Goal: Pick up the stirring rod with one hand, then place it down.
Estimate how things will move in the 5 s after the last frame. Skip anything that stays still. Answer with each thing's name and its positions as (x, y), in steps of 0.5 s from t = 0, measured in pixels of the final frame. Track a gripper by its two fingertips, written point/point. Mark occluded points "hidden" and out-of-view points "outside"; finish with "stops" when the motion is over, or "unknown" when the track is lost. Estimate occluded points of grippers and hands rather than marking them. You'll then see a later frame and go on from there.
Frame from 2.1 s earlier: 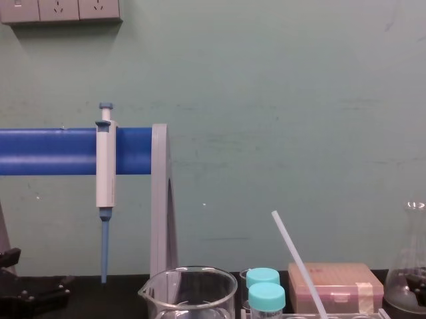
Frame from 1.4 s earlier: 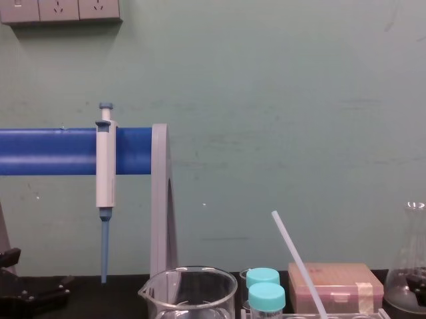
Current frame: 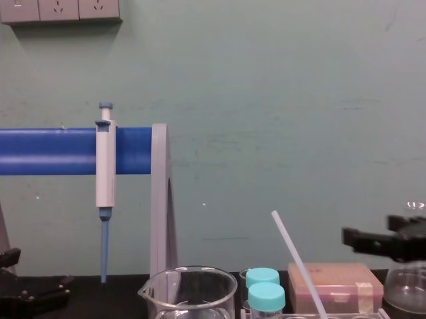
white translucent stirring rod: (311, 288) (311, 288) (311, 288) (311, 288) (312, 288) (313, 288) (314, 283) (314, 275) (332, 241) (354, 200) (375, 159)
right black gripper: (344, 236)/(389, 223) (281, 220)/(322, 210) (256, 238)/(298, 226) (256, 247)/(294, 237) (263, 246)/(289, 239) (269, 245)/(284, 240) (273, 237)/(282, 234) (275, 225)/(282, 222) (296, 189)/(304, 186) (323, 146)/(331, 144) (349, 104)/(357, 102)

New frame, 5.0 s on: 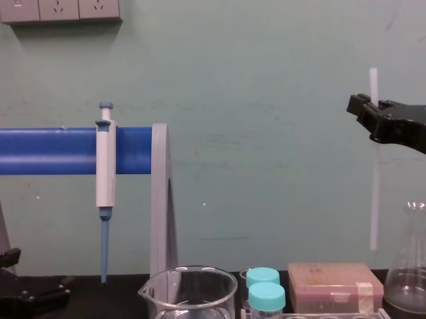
white translucent stirring rod: (375, 159) (375, 165) (375, 167) (374, 168) (374, 169) (375, 171) (375, 172) (373, 175) (359, 189) (346, 211) (336, 230)
right black gripper: (349, 104)/(357, 102) (349, 110)/(357, 108) (349, 112)/(357, 110) (347, 112)/(355, 110) (347, 113)/(355, 111) (347, 114)/(355, 112) (347, 115)/(355, 113) (344, 118)/(352, 116) (329, 129)/(337, 127) (314, 150)/(322, 148) (303, 169)/(311, 166)

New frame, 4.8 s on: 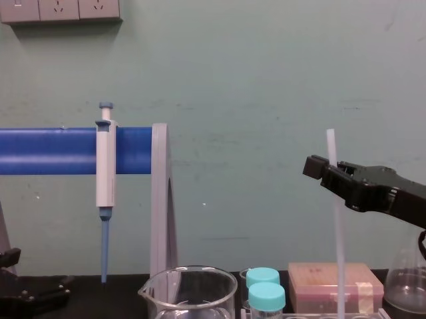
white translucent stirring rod: (339, 227) (332, 234) (332, 254) (331, 269) (330, 279) (330, 283) (320, 283) (320, 283) (335, 282) (346, 284) (355, 290)
right black gripper: (306, 166)/(313, 163) (299, 173)/(307, 171) (299, 195)/(307, 192) (298, 211)/(306, 208) (298, 222)/(306, 220) (298, 227)/(306, 224) (289, 227)/(308, 220) (281, 229)/(314, 218) (280, 230)/(315, 218) (289, 231)/(325, 219) (316, 236)/(354, 226)

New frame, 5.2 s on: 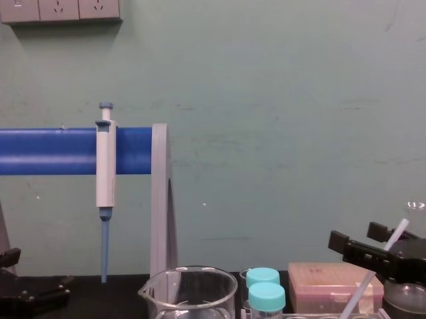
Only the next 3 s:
right black gripper: (331, 240)/(369, 230) outside outside outside (420, 257)/(425, 248) stops

